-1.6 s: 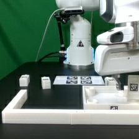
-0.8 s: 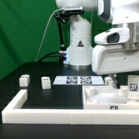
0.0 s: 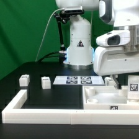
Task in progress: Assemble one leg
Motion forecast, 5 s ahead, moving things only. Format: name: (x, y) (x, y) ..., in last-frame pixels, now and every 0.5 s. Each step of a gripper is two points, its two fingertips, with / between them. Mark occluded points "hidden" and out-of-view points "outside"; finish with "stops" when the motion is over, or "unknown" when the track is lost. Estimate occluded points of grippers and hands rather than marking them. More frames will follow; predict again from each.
gripper: (120, 89)/outside (126, 88)/(136, 87) (127, 88)/(138, 88) (133, 89)/outside (133, 88)/outside (124, 87)/outside (125, 88)/outside (129, 88)/outside (132, 87)/outside (128, 87)/outside (128, 87)/(137, 89)

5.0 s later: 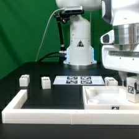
gripper: (128, 87)/(137, 89) (130, 87)/(135, 89) (125, 86)/outside (127, 87)/outside (123, 88)/outside (126, 89)/outside (130, 88)/outside (128, 88)/outside (129, 88)/(137, 89) (132, 88)/(136, 90) (129, 86)/outside

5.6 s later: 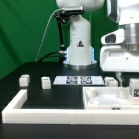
gripper: (127, 87)/outside (126, 89)/outside (130, 88)/outside (131, 88)/outside (127, 88)/(137, 89) (128, 88)/(134, 90) (130, 88)/(134, 90) (129, 87)/outside (127, 88)/outside (125, 89)/outside (129, 89)/outside

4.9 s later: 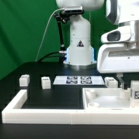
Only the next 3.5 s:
gripper: (125, 89)/outside (132, 89)/outside (130, 88)/outside (131, 88)/outside (135, 88)/(138, 90) (137, 88)/(136, 90) (138, 87)/(135, 91) (138, 87)/(135, 91)

